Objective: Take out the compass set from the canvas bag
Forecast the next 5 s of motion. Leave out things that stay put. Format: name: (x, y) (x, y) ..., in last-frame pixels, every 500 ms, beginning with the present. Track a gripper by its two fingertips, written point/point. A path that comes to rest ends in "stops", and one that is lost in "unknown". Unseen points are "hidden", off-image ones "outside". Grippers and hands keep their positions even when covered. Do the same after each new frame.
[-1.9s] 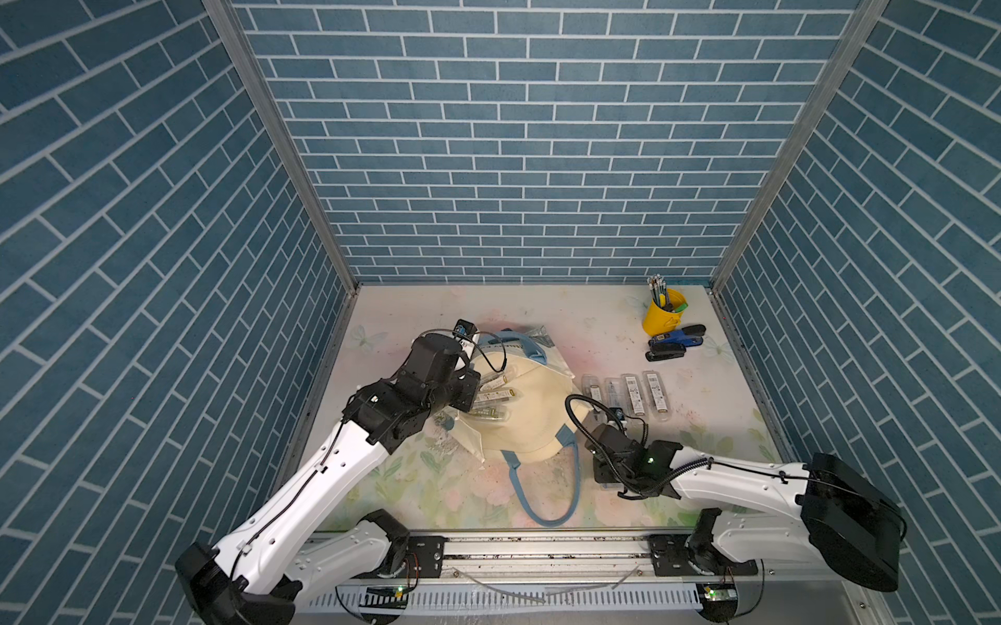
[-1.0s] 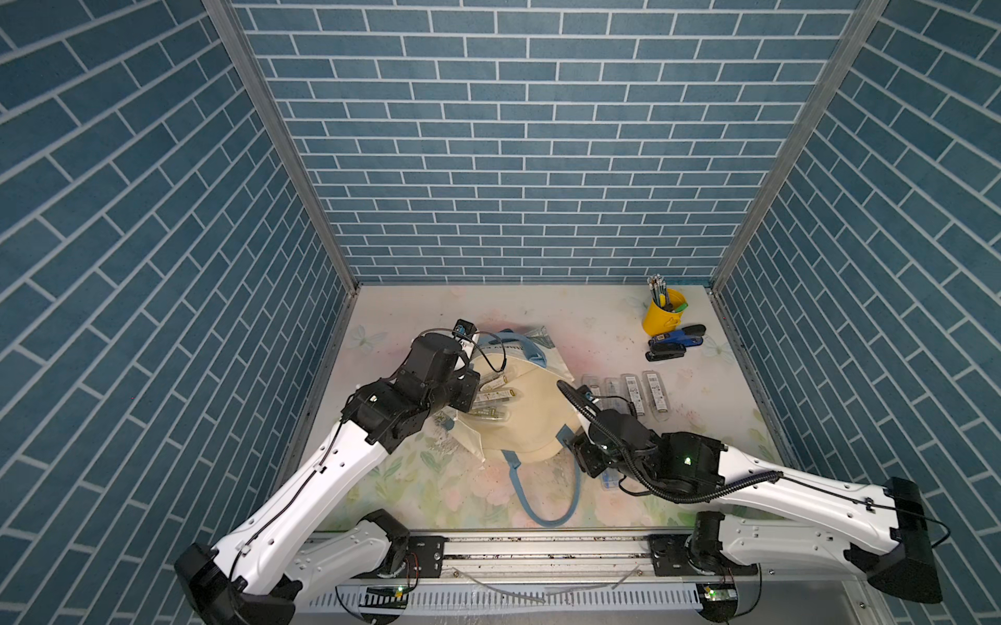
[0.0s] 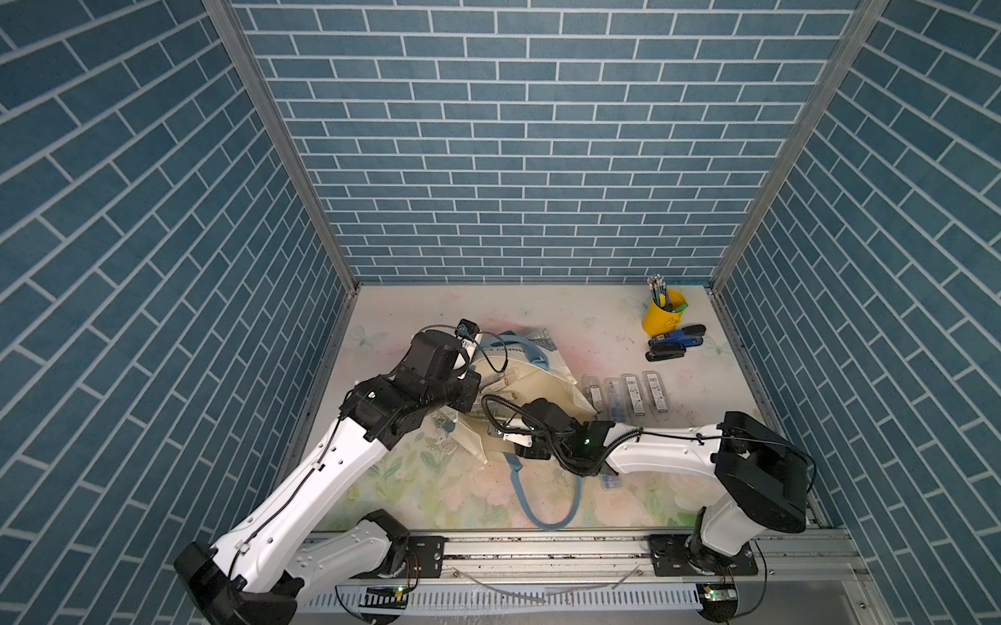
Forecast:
clear case with dark compass: (494, 397) hidden hidden hidden hidden hidden hidden (516, 394) (557, 406) hidden hidden
right gripper: (494, 428)/(502, 416) (488, 419)/(496, 407) (483, 410)/(490, 397) (482, 406)/(490, 393) (485, 404)/(493, 393) (488, 403)/(496, 392) (494, 402)/(502, 391) (516, 405)/(526, 395) (564, 421)/(576, 412) (632, 447)/(646, 444) (624, 450)/(640, 447)

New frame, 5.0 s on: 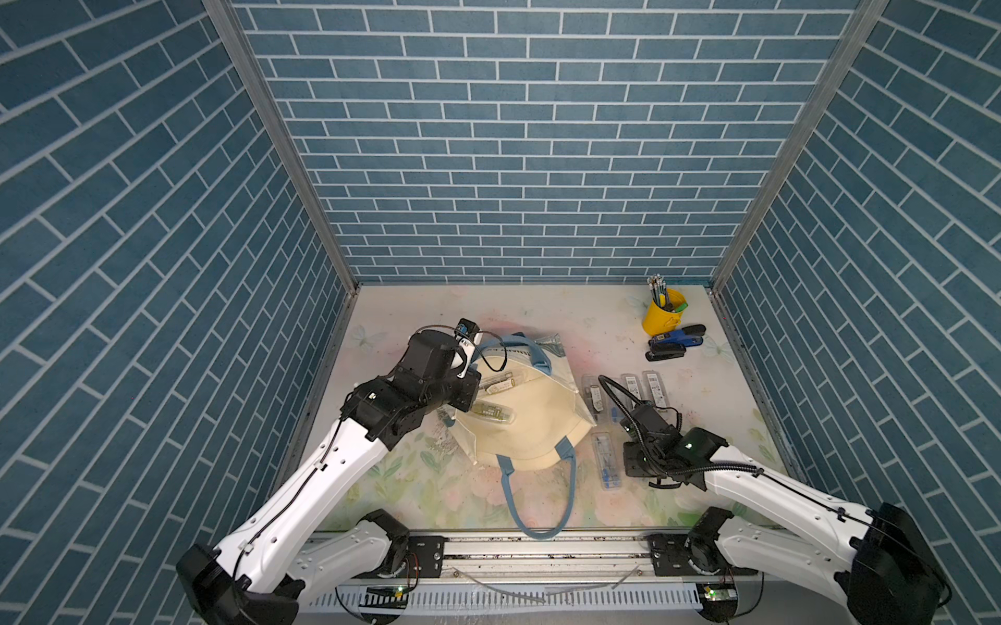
left gripper: (471, 378)/(475, 383) (471, 378)/(475, 383) (471, 378)/(475, 383) (471, 378)/(475, 383) (471, 378)/(475, 383) (471, 378)/(475, 383) (471, 378)/(475, 383) (471, 378)/(475, 383) (470, 380)/(475, 384) (464, 390)/(469, 395) (456, 395)/(461, 400)
right gripper: (624, 450)/(640, 447) (619, 452)/(635, 448) (621, 453)/(637, 450) (624, 453)/(640, 450) (623, 453)/(638, 450) (621, 453)/(637, 450) (617, 452)/(638, 449) (594, 421)/(613, 414) (547, 384)/(561, 375) (532, 373)/(545, 364) (522, 366)/(535, 356)

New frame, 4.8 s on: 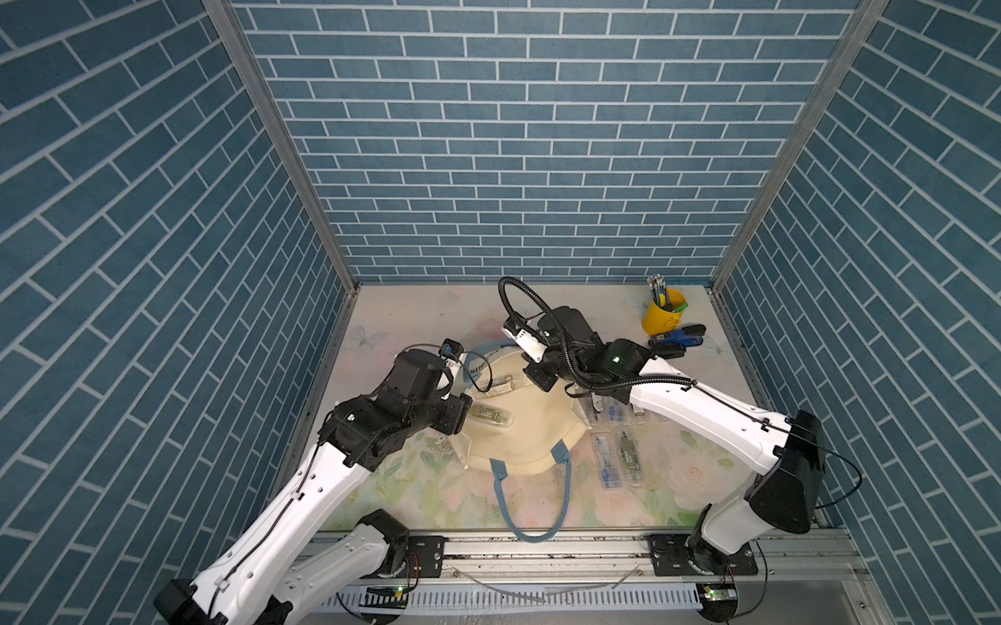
clear case with greenish compass: (488, 416) (488, 410) (488, 409) (489, 412) (490, 414) (492, 413) (491, 405) (492, 402) (499, 403) (509, 404) (519, 412)
right gripper: (522, 366)/(535, 356) (522, 365)/(535, 355) (522, 360)/(534, 351) (508, 399)/(519, 389) (491, 441)/(502, 428) (489, 424)/(502, 412) (487, 413)/(500, 401) (489, 410)/(501, 400) (498, 412)/(509, 403) (507, 414)/(518, 405) (517, 422)/(528, 414)

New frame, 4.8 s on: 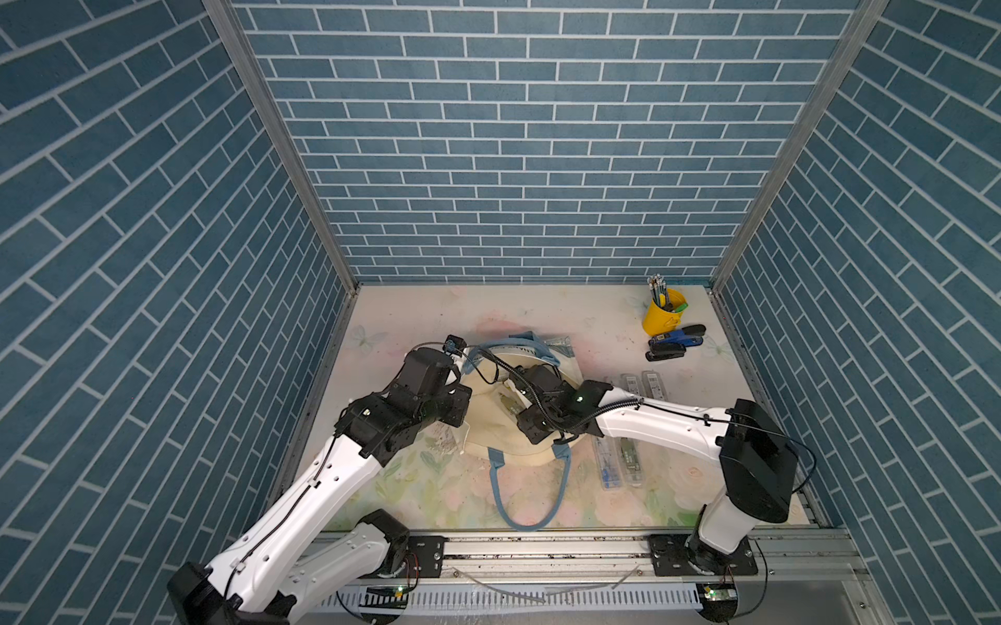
clear case with greenish compass: (513, 403) (528, 418) (555, 413) (652, 362) (649, 442) (646, 442) (648, 444) stops
right gripper: (511, 414)/(522, 406) (527, 429)/(538, 420) (560, 427)/(569, 417) (649, 378)/(663, 373) (646, 450)/(660, 447) (641, 452)/(655, 448) (643, 453)/(657, 450) (643, 451)/(658, 448) (644, 443)/(660, 441) (641, 437)/(659, 435) (639, 435)/(656, 433)

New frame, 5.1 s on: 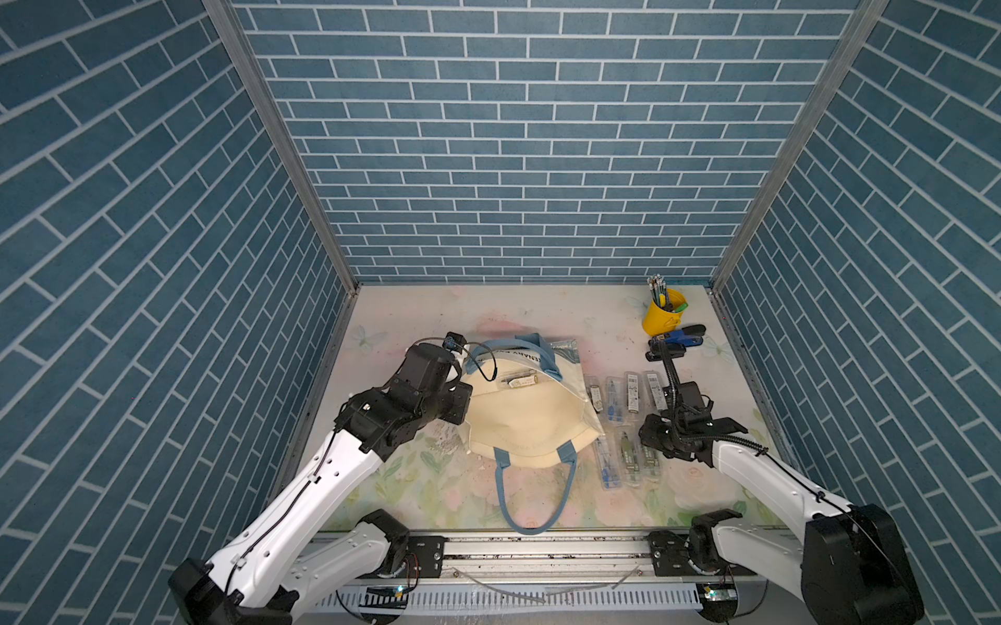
right gripper: (638, 434)/(655, 433) (593, 426)/(607, 421) (549, 418)/(559, 408) (511, 408)/(519, 396) (502, 394)/(510, 381) (492, 386)/(500, 373) (486, 384)/(495, 372) (486, 386)/(496, 374) (487, 390)/(497, 379) (489, 394)/(499, 385) (498, 395)/(508, 386)

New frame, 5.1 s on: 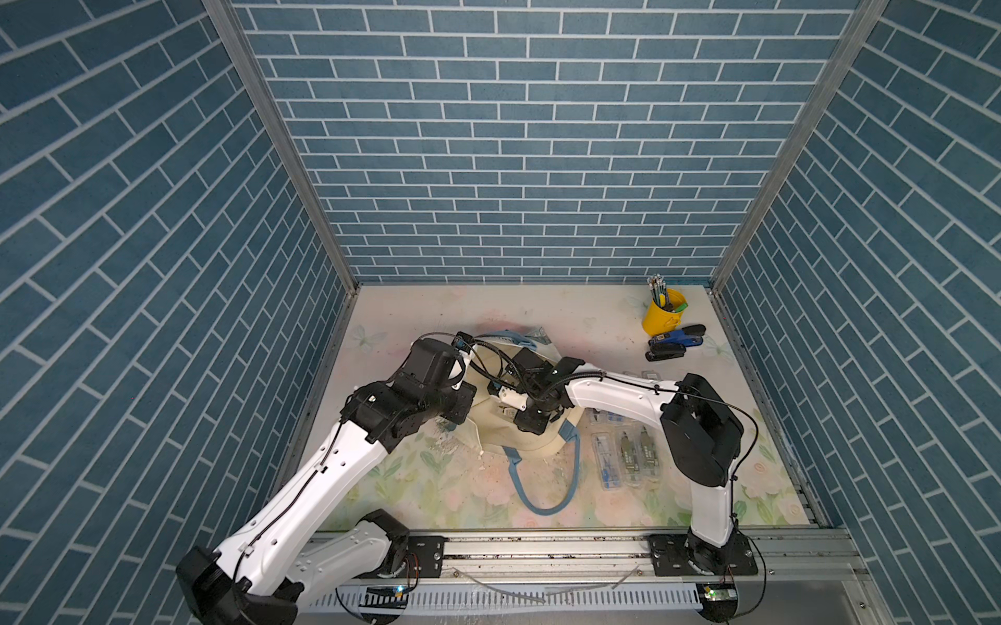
clear case with silver compass: (502, 384) (524, 384) (574, 384) (663, 381) (689, 425) (688, 440) (687, 442) (686, 446) (685, 452) stops
right gripper: (500, 395)/(510, 386) (524, 397)/(533, 387) (574, 398)/(585, 389) (657, 389)/(670, 382) (680, 426)/(695, 420) (680, 441)/(694, 435) (678, 445)/(693, 438) (675, 435)/(692, 428) (670, 410)/(689, 406) (672, 397)/(691, 393) (698, 425)/(713, 419)

